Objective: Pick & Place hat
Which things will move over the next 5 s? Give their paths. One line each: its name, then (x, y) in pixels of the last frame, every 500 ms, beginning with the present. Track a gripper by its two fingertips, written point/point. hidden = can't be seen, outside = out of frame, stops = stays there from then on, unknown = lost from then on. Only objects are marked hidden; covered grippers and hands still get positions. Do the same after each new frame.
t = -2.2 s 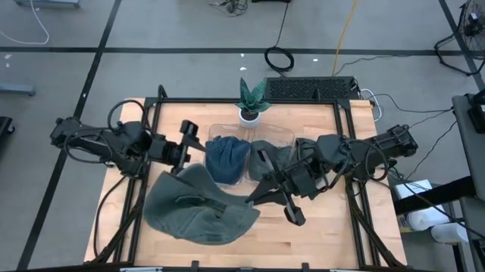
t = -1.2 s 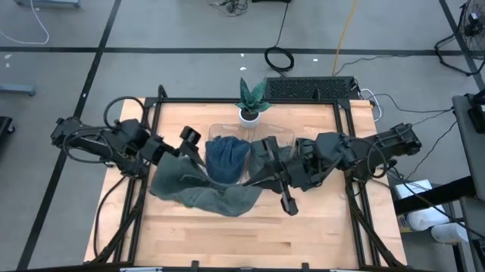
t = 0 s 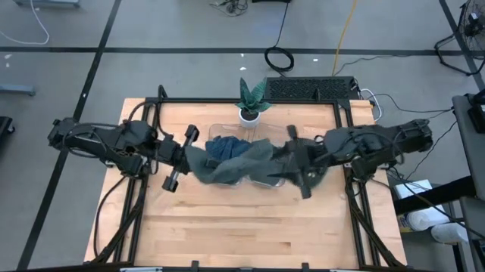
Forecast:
green baseball cap: (233, 163) (241, 161) (241, 159) (242, 160) (244, 161) (243, 162) (258, 172) (276, 169) (279, 163) stops
robot's left gripper: (212, 170)/(212, 170) (214, 168)/(214, 168) (221, 166)/(221, 166) (222, 169)/(221, 170) (224, 171)/(224, 171) (223, 172)/(223, 173) (223, 170)/(222, 176) stops
robot's right gripper: (266, 175)/(264, 161) (275, 166)/(274, 152) (262, 172)/(260, 159) (271, 171)/(269, 157) (263, 170)/(261, 153) (260, 168)/(259, 157) (269, 164)/(268, 163) (279, 162)/(279, 161) (280, 148)/(280, 147) (275, 143)/(275, 142) (269, 155)/(269, 154)

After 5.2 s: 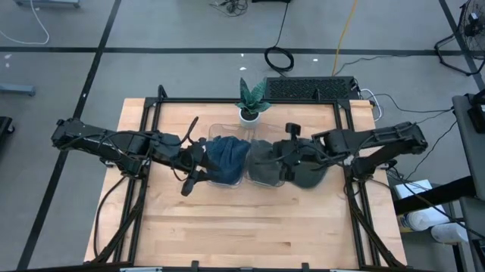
robot's left gripper: (221, 170)/(219, 178) (220, 171)/(219, 178) (220, 171)/(219, 178) (220, 171)/(219, 178) (220, 171)/(219, 178) (220, 171)/(218, 178) (219, 174)/(217, 182) (218, 175)/(217, 182) (215, 178)/(214, 185) stops
robot's right gripper: (272, 151)/(272, 151) (269, 151)/(269, 150) (272, 148)/(272, 148) (271, 148)/(271, 147) (271, 150)/(272, 142) (268, 146)/(270, 133) (268, 146)/(271, 131) (265, 144)/(268, 128) (260, 146)/(268, 130) (262, 147)/(264, 128) (265, 155)/(259, 143)

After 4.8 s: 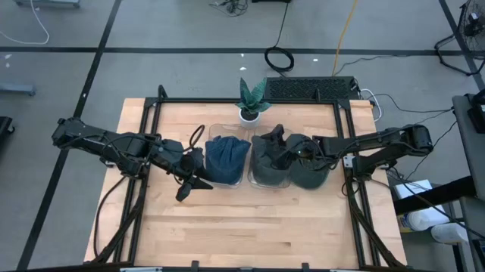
robot's right gripper: (265, 151)/(261, 136) (258, 154)/(257, 140) (254, 166)/(253, 148) (255, 159)/(255, 143) (256, 152)/(256, 152) (258, 147)/(260, 136) (298, 117)/(311, 109) (290, 146)/(299, 136) (292, 204)/(292, 188) (312, 199)/(311, 185) (321, 190)/(317, 178)

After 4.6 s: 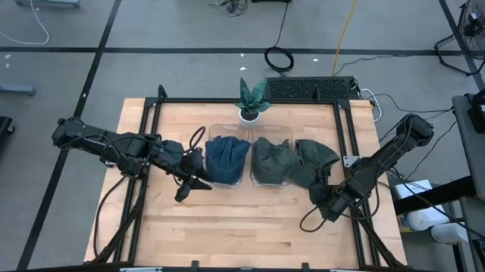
green baseball cap: (311, 163) (312, 163) (314, 162) (310, 191) (283, 219) (262, 204) (256, 174) (251, 148) (246, 140) (246, 133) (245, 135)
robot's left gripper: (213, 181)/(211, 188) (213, 181)/(211, 188) (213, 181)/(211, 188) (212, 181)/(211, 188) (213, 180)/(211, 187) (215, 180)/(212, 188) (218, 179)/(216, 186) (224, 170)/(223, 177) (225, 151)/(226, 155) (225, 150)/(226, 154) (227, 144)/(232, 149)
robot's right gripper: (314, 200)/(312, 185) (321, 188)/(317, 176) (321, 179)/(320, 177) (323, 204)/(323, 203) (301, 239)/(301, 239) (275, 224)/(275, 224) (273, 184)/(273, 184) (261, 166)/(261, 166) (257, 156)/(257, 156) (256, 149)/(256, 149) (254, 153)/(254, 153)

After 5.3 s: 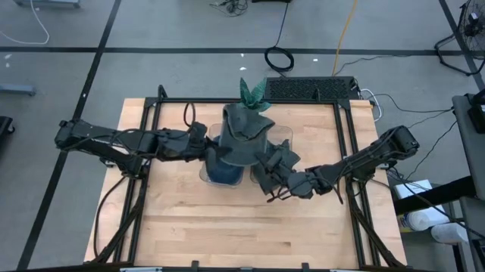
green baseball cap: (245, 136) (250, 146) (239, 166) (224, 194) (222, 204) (224, 204) (234, 205) (265, 201) (293, 166) (299, 136) (287, 142)
robot's left gripper: (229, 146)/(232, 149) (229, 148)/(229, 149) (212, 164)/(212, 164) (200, 185)/(200, 185) (200, 193)/(200, 193) (203, 192)/(203, 193) (204, 192)/(202, 194) (207, 184)/(205, 189) (207, 183)/(205, 187) (209, 181)/(208, 185) (216, 173)/(216, 176)
robot's right gripper: (255, 153)/(255, 153) (253, 174)/(254, 171) (262, 203)/(262, 197) (263, 203)/(262, 200) (256, 201)/(254, 198) (252, 209)/(252, 209) (257, 203)/(257, 203) (277, 200)/(277, 200) (298, 144)/(298, 144) (309, 113)/(309, 113) (298, 131)/(298, 131)

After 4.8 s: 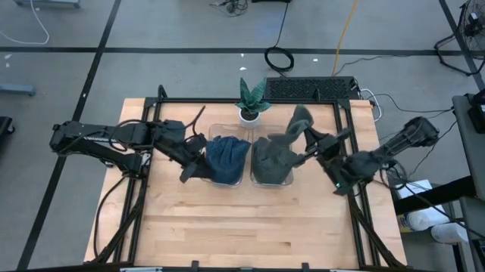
green baseball cap: (291, 138) (280, 149) (286, 129) (288, 123) (288, 123) (285, 128) (283, 134) (282, 151) (277, 159) (272, 155) (272, 157)
robot's left gripper: (215, 174)/(214, 177) (216, 173)/(216, 177) (216, 173)/(216, 176) (216, 170)/(216, 172) (217, 166)/(217, 168) (220, 154)/(220, 157) (222, 145)/(222, 147) stops
robot's right gripper: (304, 123)/(304, 123) (292, 138)/(292, 138) (290, 121)/(290, 121) (293, 115)/(293, 115) (295, 104)/(295, 104) (285, 112)/(285, 112) (284, 127)/(284, 127) (288, 149)/(288, 149) (287, 149)/(287, 149) (275, 135)/(275, 135) (277, 142)/(277, 142)

